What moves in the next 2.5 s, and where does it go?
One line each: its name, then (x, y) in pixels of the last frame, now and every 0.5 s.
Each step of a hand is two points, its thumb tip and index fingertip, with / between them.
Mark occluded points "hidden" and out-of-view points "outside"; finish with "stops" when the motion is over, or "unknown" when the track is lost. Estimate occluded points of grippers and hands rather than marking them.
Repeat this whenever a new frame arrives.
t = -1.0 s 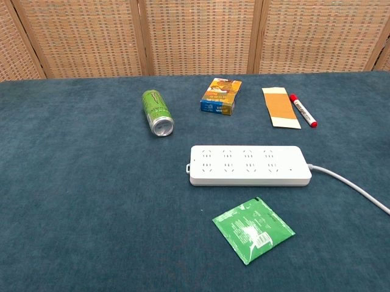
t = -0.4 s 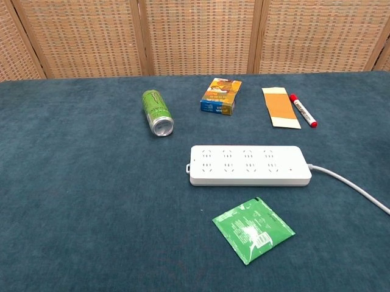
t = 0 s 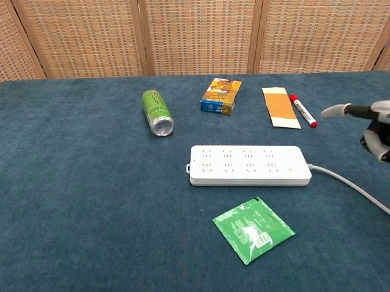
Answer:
robot hand: (367, 131)/(321, 114) (328, 145)/(294, 147) (317, 152)/(286, 156) (319, 155)/(288, 161) (316, 157)/(286, 162) (319, 98)/(286, 108)

